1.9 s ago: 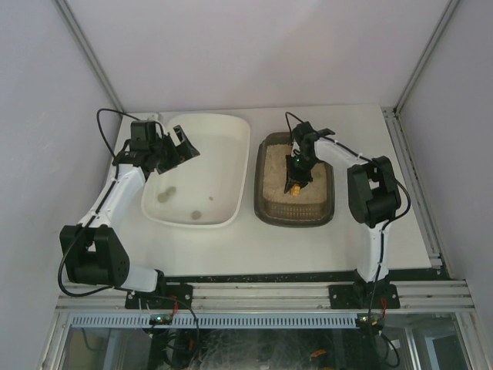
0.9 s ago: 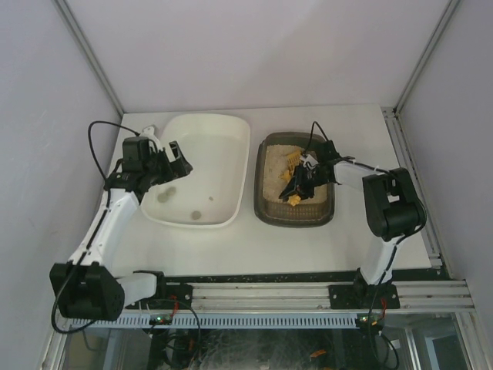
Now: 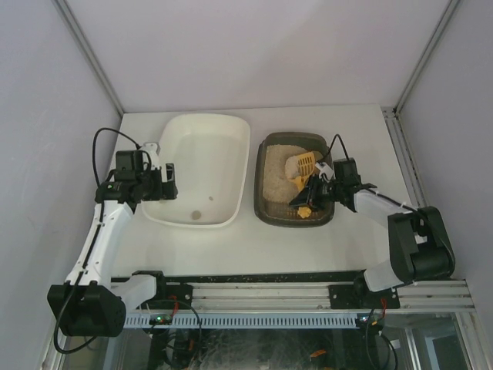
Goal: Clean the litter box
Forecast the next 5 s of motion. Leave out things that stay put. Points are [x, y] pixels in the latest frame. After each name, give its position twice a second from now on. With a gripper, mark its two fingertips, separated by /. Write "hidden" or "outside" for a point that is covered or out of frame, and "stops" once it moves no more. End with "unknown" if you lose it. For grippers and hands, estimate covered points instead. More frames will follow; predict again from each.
orange slotted litter scoop: [302, 175] [306, 177] [307, 175] [303, 173] [301, 173] [301, 170] [293, 175] [296, 176] [298, 174] [292, 160] [256, 171]
grey litter clump: hidden [301, 175] [303, 173] [298, 171] [295, 172] [296, 169] [301, 171] [305, 169] [304, 170] [296, 154] [256, 165]
grey litter clump: hidden hidden hidden hidden [292, 165] [293, 163] [293, 168] [293, 169] [292, 172] [285, 159] [249, 172]
robot's left gripper: [150, 192]/[175, 191] [147, 194]/[172, 196] [148, 195]/[172, 197] [150, 195]/[174, 197] [150, 195]/[174, 198] [152, 196]/[176, 200] [153, 197]/[176, 201] [154, 197]/[177, 201] [158, 200]/[180, 205] [147, 199]/[170, 203] [104, 183]/[135, 180]
robot's right gripper: [290, 204]/[292, 206] [292, 205]/[293, 206] [295, 203]/[296, 205] [292, 201]/[293, 202] [282, 201]/[282, 203] [286, 197]/[285, 199] [281, 203]/[281, 205] [282, 205]/[283, 206] [283, 206]/[284, 207] [280, 200]/[281, 201] [252, 209]/[255, 209]

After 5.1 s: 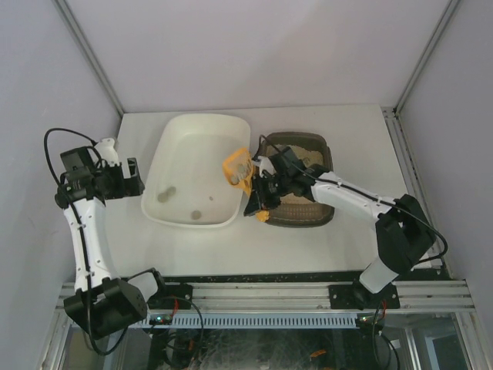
orange slotted litter scoop: [243, 177] [231, 185] [219, 190] [284, 167] [352, 158] [373, 176] [390, 189] [398, 195] [404, 196] [419, 206] [411, 201]
dark litter box with sand: [294, 180] [294, 180] [294, 180] [294, 180] [294, 180] [294, 180] [294, 180] [294, 180] [297, 178] [311, 172] [308, 203]
grey litter clump: [242, 171] [226, 187] hidden [203, 223] [203, 223] hidden hidden hidden hidden hidden hidden
grey litter clump: [235, 178] hidden hidden [191, 222] [191, 222] hidden hidden hidden hidden hidden hidden
robot's left gripper: [114, 189]/[142, 186] [115, 190]/[142, 186] [112, 190]/[140, 186] [127, 170]/[156, 171] [232, 120]/[260, 123] [288, 148]/[313, 151] [307, 161]/[331, 164] [320, 174]/[338, 177] [331, 181]/[331, 182] [325, 196]/[325, 196] [289, 229]/[289, 229]
robot's right gripper: [246, 213]/[249, 213] [244, 221]/[248, 219] [250, 217]/[252, 214] [278, 197]/[281, 195] [333, 201]/[338, 201] [353, 217]/[357, 218] [358, 226]/[362, 227] [361, 230]/[364, 231] [363, 230]/[366, 231] [376, 236]/[378, 238] [369, 232]/[372, 234]

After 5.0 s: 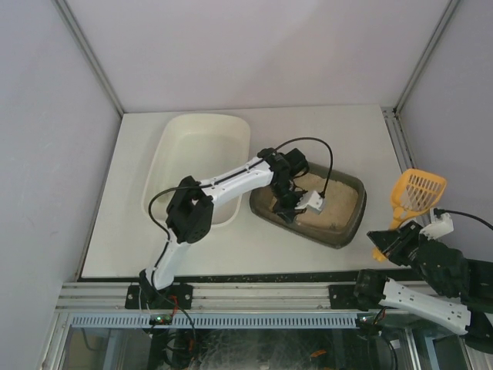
orange slotted litter scoop: [413, 202] [382, 191] [326, 192] [291, 193] [297, 198] [294, 199] [287, 200] [287, 202] [292, 205] [297, 207] [300, 207]
dark litter box with sand: [308, 202] [303, 217] stops
robot's left gripper: [292, 226]/[292, 226] [286, 219]/[271, 239] [241, 138]/[253, 156] [239, 139]/[260, 140] [248, 146]/[267, 139] [252, 150]/[269, 140] [251, 153]/[268, 143] [250, 157]/[267, 147] [249, 157]/[266, 147] [244, 153]/[261, 144] [243, 153]/[259, 143]
robot's right gripper: [370, 233]/[373, 234] [351, 227]/[355, 228] [300, 223]/[304, 224] [281, 226]/[285, 228] [293, 232]/[297, 233] [291, 230]/[294, 231] [276, 224]/[279, 225] [271, 223]/[273, 225] [275, 220]/[277, 222] [287, 233]/[290, 235] [290, 234]/[293, 236]

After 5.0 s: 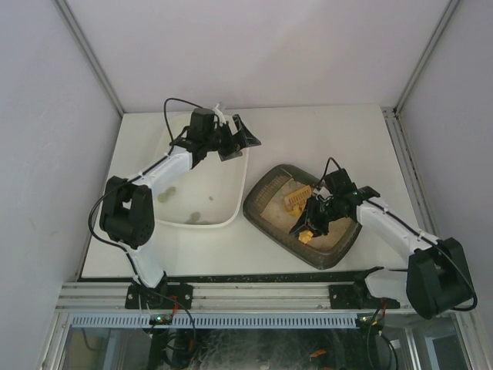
orange slotted litter scoop: [300, 207] [297, 200] [286, 200] [283, 201] [292, 198] [302, 205] [305, 207] [300, 204] [301, 197] [303, 203] [303, 206]
robot's left gripper: [243, 153]/[259, 143] [243, 155]/[259, 145] [239, 153]/[256, 143] [238, 154]/[255, 143] [238, 155]/[254, 144] [238, 154]/[254, 143] [236, 154]/[253, 144] [231, 152]/[249, 145] [217, 147]/[238, 146] [177, 150]/[205, 155] [165, 170]/[192, 180]
robot's right gripper: [291, 234]/[293, 236] [290, 228]/[293, 229] [276, 228]/[280, 229] [267, 222]/[270, 224] [277, 224]/[279, 225] [292, 236]/[294, 237] [294, 237]/[297, 239] [292, 239]/[294, 240] [292, 233]/[294, 234] [292, 242]/[293, 242] [295, 236]/[296, 237]

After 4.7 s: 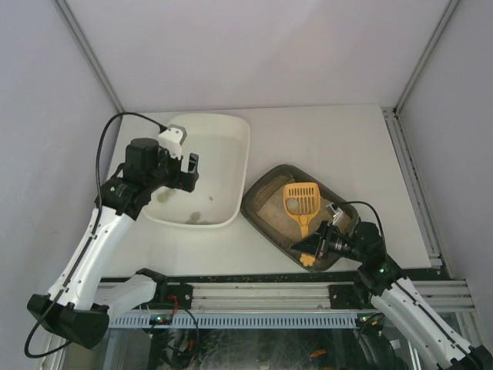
orange slotted litter scoop: [303, 211] [303, 202] [304, 193] [281, 189] [242, 189] [250, 186] [317, 192] [329, 217] [324, 225] [331, 227] [310, 225]
grey litter clump: [203, 223] [203, 223] [203, 223] hidden hidden hidden [203, 223] [203, 223] [203, 223] [197, 224] [188, 225]
grey litter clump: [191, 222] [191, 222] [191, 222] hidden hidden hidden [191, 222] [191, 222] hidden [184, 223] [176, 223]
grey litter clump: [293, 203] [296, 197] [300, 191] hidden hidden hidden [234, 197] [234, 197] [233, 197] [228, 198] [221, 201]
robot's left gripper: [170, 165]/[197, 174] [160, 172]/[188, 182] [151, 172]/[180, 178] [125, 154]/[154, 154] [117, 160]/[142, 154] [140, 153]/[165, 154] [245, 142]/[262, 156] [267, 168]/[283, 182] [263, 182]/[278, 195] [254, 201]/[272, 211] [249, 203]/[271, 207]
robot's right gripper: [289, 247]/[290, 247] [296, 233]/[297, 235] [300, 225]/[301, 226] [253, 220]/[256, 220] [236, 215]/[240, 213] [268, 209]/[271, 207] [315, 241]/[319, 241] [319, 258]/[323, 259] [315, 266]/[319, 266] [324, 261]/[328, 263] [298, 252]/[302, 254]

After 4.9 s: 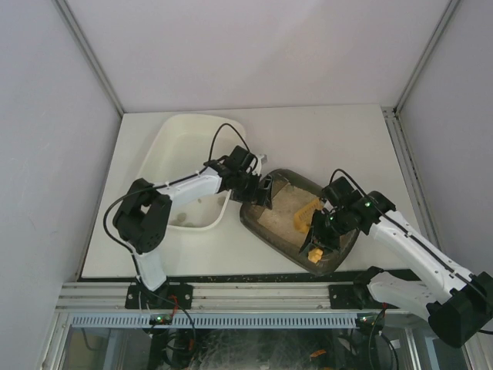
orange slotted litter scoop: [310, 224] [305, 229] [301, 228] [299, 219] [303, 212] [304, 205] [307, 207] [308, 209] [300, 208] [302, 211] [298, 209]
dark litter box with sand: [300, 221] [300, 221] [300, 221] [300, 221] [301, 221] [310, 219] [314, 218] stops
robot's left gripper: [250, 203]/[271, 208] [251, 199]/[272, 204] [271, 174]/[287, 182] [277, 173]/[292, 179] [269, 180]/[284, 184] [270, 184]/[284, 187] [273, 187]/[287, 191] [280, 176]/[295, 180] [284, 170]/[298, 172] [289, 167]/[303, 168] [291, 169]/[304, 169]
robot's right gripper: [301, 254]/[304, 256] [287, 244]/[290, 247] [280, 243]/[282, 247] [276, 226]/[277, 230] [286, 223]/[288, 226] [293, 217]/[295, 220] [294, 220]/[297, 223] [296, 228]/[299, 231] [285, 225]/[288, 228] [296, 235]/[298, 238] [285, 225]/[287, 228]

